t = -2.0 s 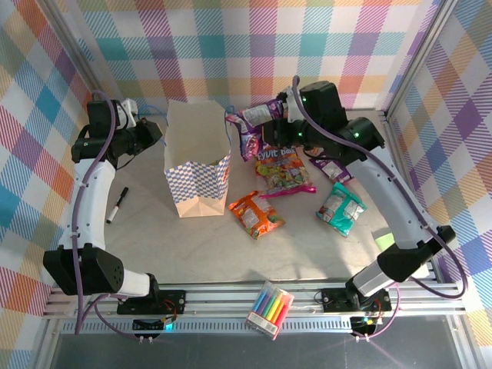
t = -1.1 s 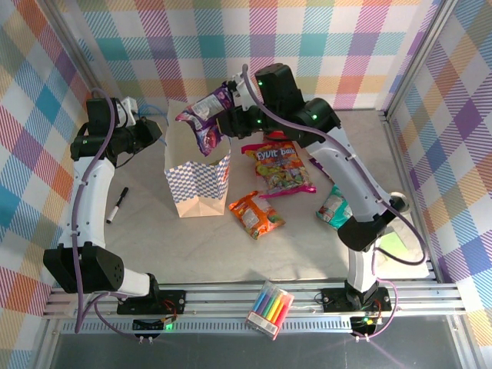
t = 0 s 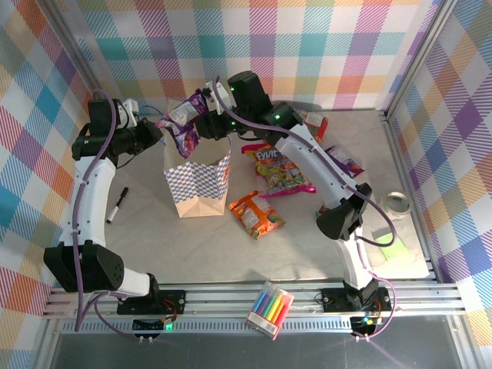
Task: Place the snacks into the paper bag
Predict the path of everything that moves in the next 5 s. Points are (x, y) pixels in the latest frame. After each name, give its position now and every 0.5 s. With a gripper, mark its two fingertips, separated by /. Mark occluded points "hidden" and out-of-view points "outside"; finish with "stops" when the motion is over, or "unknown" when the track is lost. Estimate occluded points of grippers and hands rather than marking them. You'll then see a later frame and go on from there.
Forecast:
purple snack packet: (184, 122) (185, 127) (187, 135) (192, 144) hidden hidden hidden hidden hidden hidden hidden
robot's left gripper: (157, 135)/(160, 133) (157, 135)/(160, 133) (157, 135)/(160, 133) (157, 135)/(160, 134) (158, 136)/(160, 134) (158, 136)/(161, 135) (157, 140)/(163, 136) (160, 143)/(167, 138) (157, 145)/(165, 140) (167, 145)/(175, 141) (165, 145)/(173, 142)
robot's right gripper: (195, 128)/(200, 125) (198, 129)/(204, 127) (198, 136)/(204, 134) (202, 145)/(209, 143) (200, 150)/(209, 145) (200, 150)/(208, 145) (194, 147)/(203, 141) (193, 139)/(203, 132) (209, 144)/(220, 136) (232, 152)/(245, 143) (249, 169)/(266, 160)

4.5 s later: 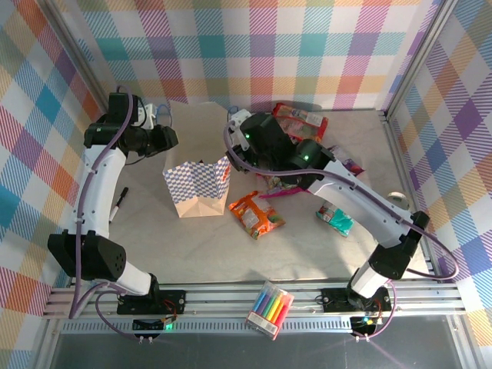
orange snack packet: (256, 214) (256, 214) (256, 214) (256, 214) (256, 214) (256, 214) (256, 214) (257, 213) (261, 214) (265, 216) (269, 212)
robot's right gripper: (232, 152)/(245, 143) (249, 169)/(266, 160) (266, 196)/(287, 191) (265, 206)/(288, 204) (259, 211)/(281, 209) (255, 211)/(279, 210) (253, 213)/(276, 213) (256, 214)/(272, 214) (261, 214)/(271, 215) (268, 217)/(274, 218) (273, 214)/(279, 214)

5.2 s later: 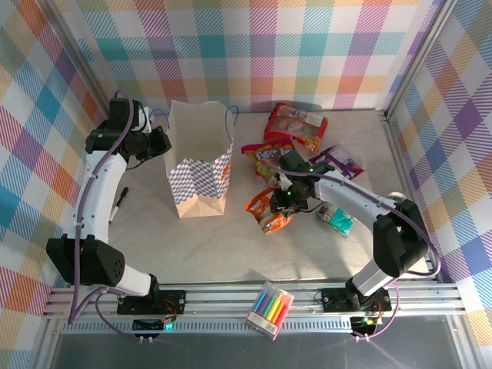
orange snack packet: (271, 210) (273, 196) (275, 179) (275, 165) (271, 151) (259, 137) (238, 130) (216, 123) (201, 115) (195, 114) (197, 114)
robot's right gripper: (274, 211)/(280, 211) (276, 199)/(283, 198) (281, 180)/(288, 180) (281, 166)/(288, 166) (280, 159)/(287, 158) (268, 140)/(274, 139) (245, 131)/(251, 130) (225, 125)/(231, 124) (208, 118)/(215, 117) stops

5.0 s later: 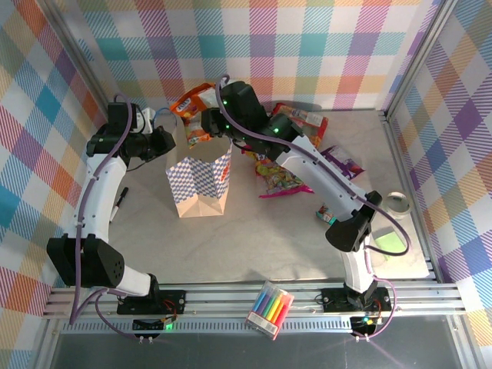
orange snack packet: (197, 114) (195, 116) (196, 121) (197, 125) (198, 131) (201, 148) (211, 167) stops
robot's right gripper: (205, 118)/(212, 118) (203, 119)/(211, 119) (203, 125)/(210, 125) (204, 127)/(212, 127) (206, 131)/(214, 131) (204, 139)/(212, 139) (202, 141)/(211, 141) (204, 140)/(213, 139) (224, 138)/(235, 138) (232, 142)/(247, 142) (236, 146)/(251, 146)

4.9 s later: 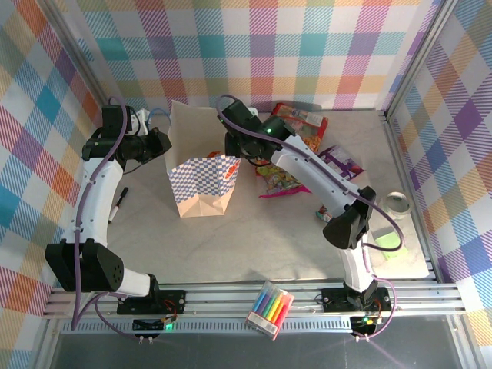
orange snack packet: (211, 167) (211, 167) (208, 167) (201, 168) (200, 170) stops
checkered paper bag: (202, 159) (202, 159) (199, 160) (193, 163) stops
robot's left gripper: (167, 145)/(169, 144) (166, 145)/(168, 144) (166, 146)/(169, 145) (168, 150)/(171, 149) (168, 152)/(170, 150) (166, 153)/(171, 150) (164, 153)/(169, 150) (162, 151)/(167, 148) stops
robot's right gripper: (234, 145)/(249, 145) (235, 143)/(245, 143) (228, 144)/(228, 144) (208, 145)/(208, 145) (213, 149)/(214, 149) (215, 150)/(217, 149) (218, 148)/(229, 145) (226, 149)/(244, 146) (254, 157)/(282, 150) (275, 161)/(304, 157) (291, 153)/(315, 156)

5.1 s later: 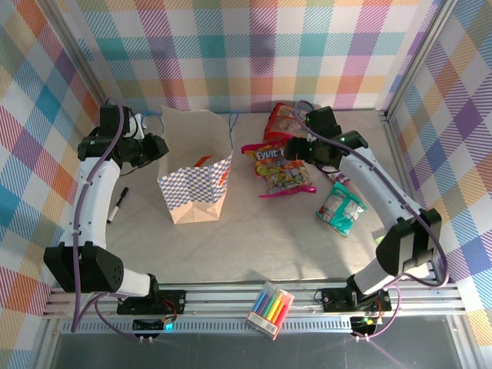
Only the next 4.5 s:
pink fruit candy packet: (279, 168) (279, 168) (279, 168) (278, 169) (271, 176) (264, 189) stops
robot's right gripper: (291, 152)/(314, 155) (294, 156)/(315, 161) (290, 160)/(310, 166) (289, 165)/(307, 172) (280, 177)/(297, 183) (274, 193)/(293, 200) (275, 187)/(298, 193) (269, 183)/(289, 192) (274, 186)/(296, 193) (272, 189)/(293, 197)

